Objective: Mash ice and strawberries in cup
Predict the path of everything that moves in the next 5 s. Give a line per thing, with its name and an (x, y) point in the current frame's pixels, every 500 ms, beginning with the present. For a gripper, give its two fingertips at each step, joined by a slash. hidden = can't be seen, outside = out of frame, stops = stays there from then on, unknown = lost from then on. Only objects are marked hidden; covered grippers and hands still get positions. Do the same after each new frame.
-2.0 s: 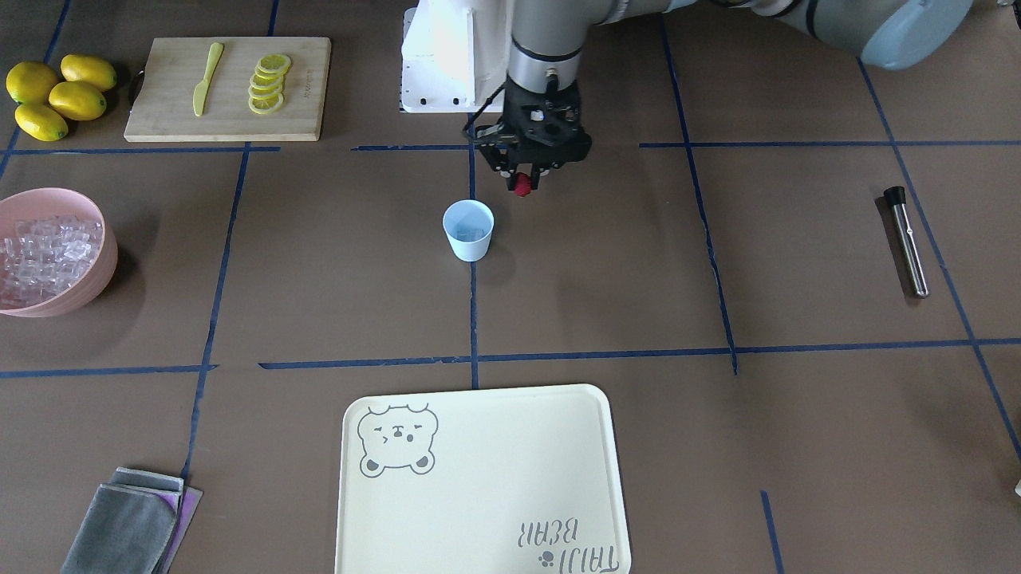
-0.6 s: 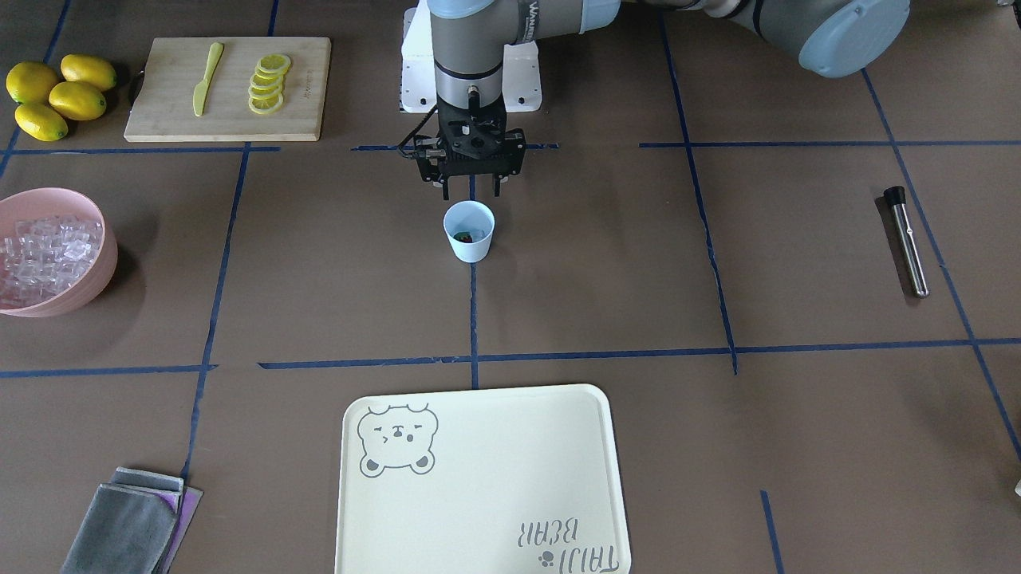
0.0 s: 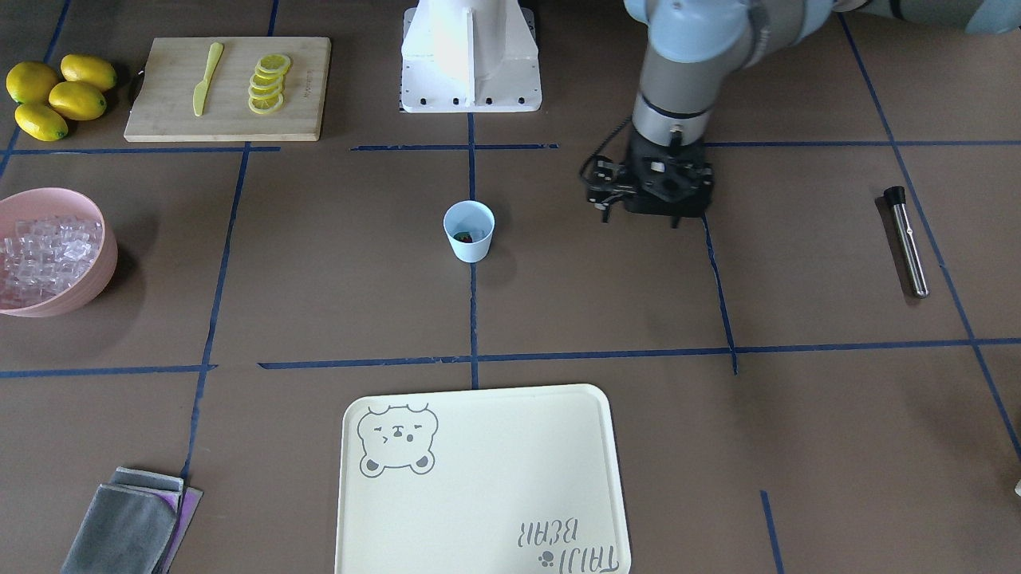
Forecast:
steel muddler with black tip: (908, 241) (908, 241) (908, 241) (908, 241) (908, 241) (908, 241) (907, 241) (901, 242) (862, 245) (781, 252) (701, 258)
robot's left gripper: (666, 223)/(603, 218) (888, 234)/(822, 223) (1011, 204)/(947, 195) (1019, 237)/(963, 234) (956, 265)/(905, 261) (940, 274)/(890, 269) (930, 276)/(893, 272) (916, 277)/(901, 275) (914, 282)/(897, 279) (868, 309)/(848, 298) (703, 292)/(686, 275)

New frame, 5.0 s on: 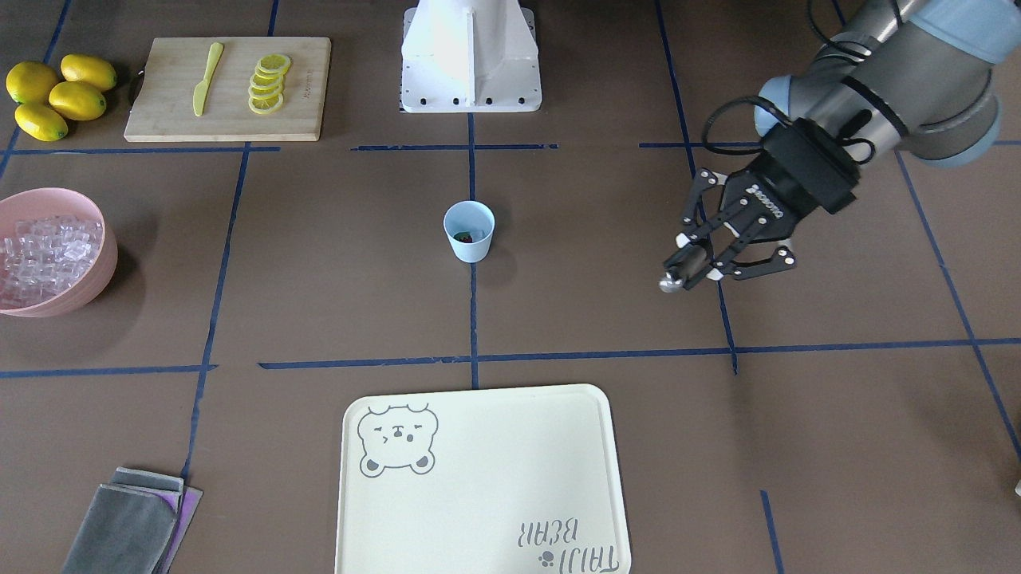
steel muddler with black tip: (696, 258) (600, 228) (505, 197) (459, 183) (463, 187) (467, 190) (470, 194) (464, 188) (456, 181) (492, 174) (553, 175)
robot's left gripper: (691, 289)/(673, 271) (519, 219)/(506, 200) (460, 165)/(450, 146) (457, 166)/(448, 148) (462, 167)/(454, 151) (468, 170)/(461, 155) (467, 174)/(460, 159) (468, 178)/(459, 162) (454, 164)/(444, 147) (453, 145)/(439, 129) (526, 186)/(509, 174)

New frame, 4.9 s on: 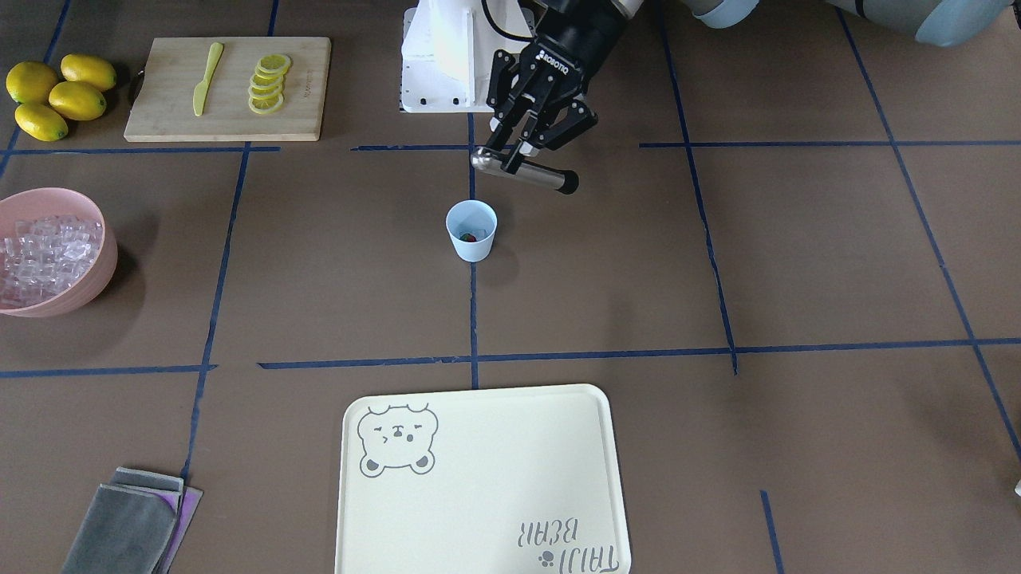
steel muddler with black tip: (525, 169) (654, 197) (777, 208) (885, 184) (925, 189) (926, 211) (926, 230) (923, 234) (919, 237) stops
robot's left gripper: (506, 172)/(490, 159) (622, 231)/(604, 222) (797, 252)/(774, 246) (934, 229)/(911, 229) (951, 219)/(931, 221) (954, 256)/(936, 258) (951, 264)/(934, 266) (940, 267)/(923, 269) (934, 276)/(917, 276) (936, 268)/(889, 265) outside/(971, 240)

